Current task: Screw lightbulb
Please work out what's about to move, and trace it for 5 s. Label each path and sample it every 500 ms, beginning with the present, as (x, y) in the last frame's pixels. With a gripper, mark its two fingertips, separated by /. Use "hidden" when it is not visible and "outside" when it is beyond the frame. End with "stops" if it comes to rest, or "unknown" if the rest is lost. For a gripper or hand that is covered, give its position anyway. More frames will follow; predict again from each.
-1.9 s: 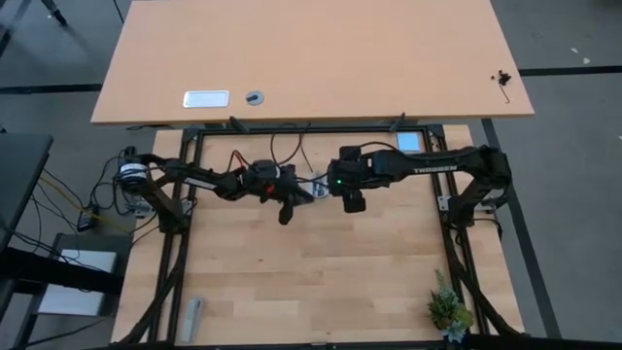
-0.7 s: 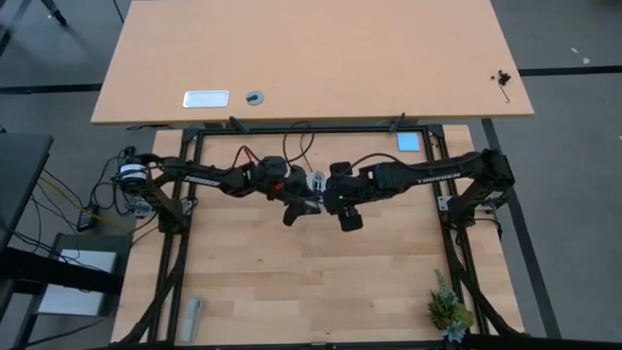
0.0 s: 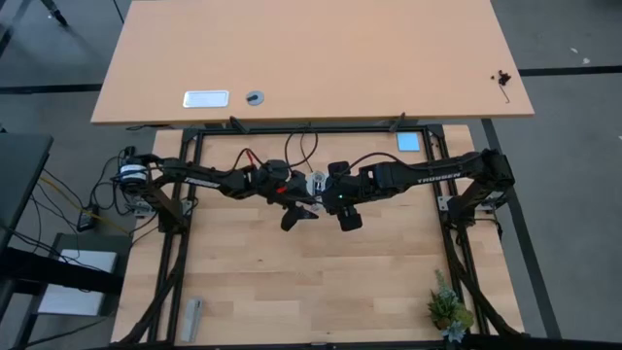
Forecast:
white lightbulb: (324, 202) (323, 202) (324, 201) (326, 194) (331, 183) (334, 177) (332, 169) (330, 161) (332, 166) stops
robot's left gripper: (319, 205)/(318, 217) (319, 206)/(318, 216) (319, 206)/(319, 211) (323, 199)/(322, 205) (325, 190)/(325, 196) (329, 179)/(328, 185) (329, 169)/(328, 175) (329, 169)/(328, 175) (329, 173)/(329, 179) stops
robot's right gripper: (332, 210)/(327, 190) (332, 212)/(327, 192) (332, 212)/(327, 192) (332, 202)/(329, 180) (344, 179)/(346, 155) (352, 171)/(358, 148) (344, 178)/(350, 157) (332, 184)/(334, 163) (331, 180)/(332, 158) stops

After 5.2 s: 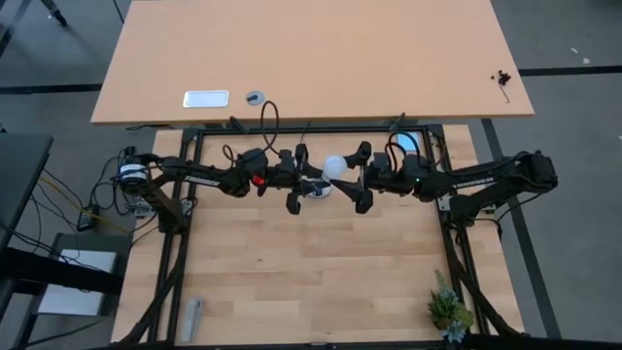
white lightbulb: (333, 168) (335, 167) (335, 167) (336, 166) (338, 160) (333, 158) (318, 165) stops
robot's left gripper: (330, 176)/(329, 182) (331, 173)/(331, 180) (331, 174)/(331, 181) (332, 173)/(331, 183) (330, 170)/(330, 180) (320, 166)/(321, 171) (308, 171)/(308, 172) (303, 174)/(303, 174) stops
robot's right gripper: (330, 179)/(331, 159) (331, 182)/(332, 160) (331, 180)/(332, 159) (332, 175)/(333, 157) (334, 169)/(336, 151) (331, 167)/(334, 150) (315, 175)/(318, 160) (312, 171)/(317, 158) (318, 170)/(324, 158) stops

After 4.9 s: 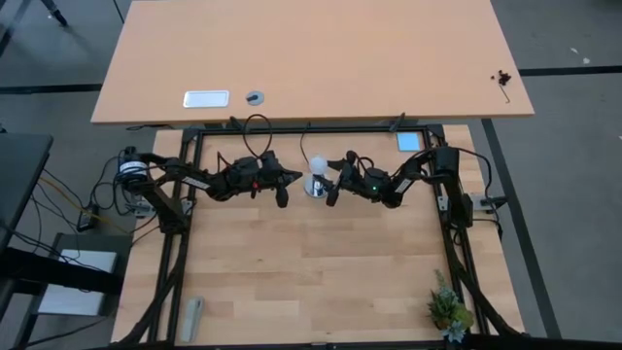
white lightbulb: (318, 167) (316, 168) (315, 168) (314, 168) (312, 167) (312, 167) (315, 170) (320, 174) (325, 178) stops
robot's left gripper: (302, 174)/(302, 174) (303, 173)/(303, 173) (304, 166)/(304, 166) (311, 158)/(311, 158) (301, 153)/(301, 153) (303, 158)/(303, 158) stops
robot's right gripper: (314, 174)/(321, 161) (314, 175)/(321, 163) (314, 180)/(320, 167) (314, 180)/(320, 168) (314, 180)/(320, 168) (314, 179)/(319, 168) (314, 179)/(320, 166) (313, 186)/(319, 170) (317, 186)/(323, 171) (323, 183)/(327, 172) (323, 183)/(327, 173)

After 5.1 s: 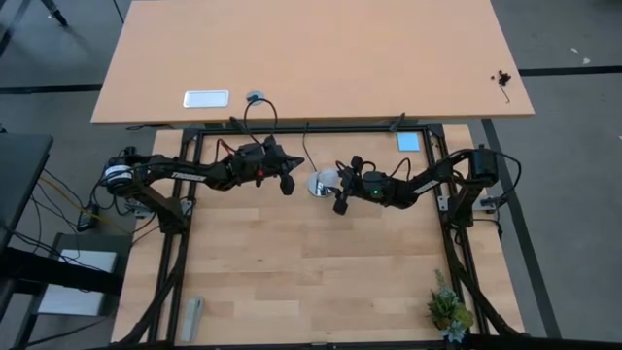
white lightbulb: (328, 179) (324, 176) (320, 173) (316, 172) stops
robot's left gripper: (304, 159)/(304, 159) (309, 156)/(309, 156) (316, 162)/(316, 162) stops
robot's right gripper: (323, 183)/(327, 172) (321, 180)/(325, 171) (317, 180)/(321, 171) (314, 178)/(318, 170) (314, 179)/(319, 170) (315, 179)/(319, 169) (321, 177)/(326, 166) (320, 167)/(325, 157) (316, 170)/(320, 163) (316, 166)/(320, 159) (316, 161)/(316, 160)

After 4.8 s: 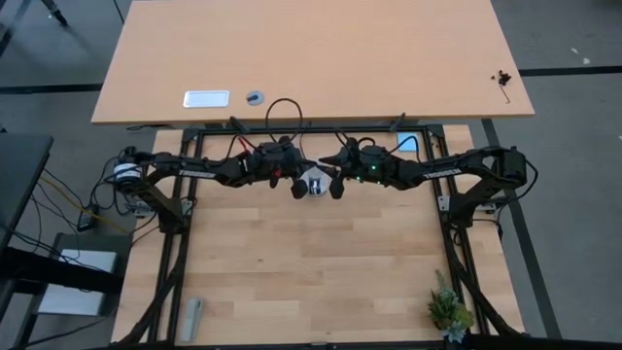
robot's left gripper: (315, 166)/(315, 166) (313, 165)/(313, 165) (313, 163)/(313, 163) (312, 159)/(312, 159) (308, 167)/(308, 167) (301, 176)/(301, 177) (302, 182)/(304, 187) (309, 183)/(311, 187) stops

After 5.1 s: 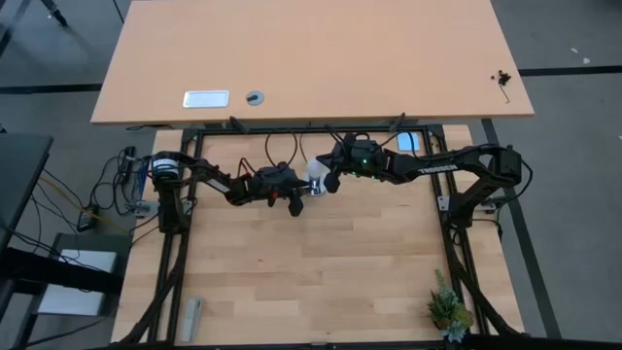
robot's right gripper: (317, 158)/(317, 157) (316, 154)/(317, 152) (322, 163)/(324, 152) (323, 164)/(326, 149) (322, 162)/(324, 152) (313, 172)/(315, 156) (314, 177)/(314, 159) (315, 174)/(316, 158) (315, 173)/(319, 161) (315, 171)/(320, 155) (319, 166)/(322, 148)

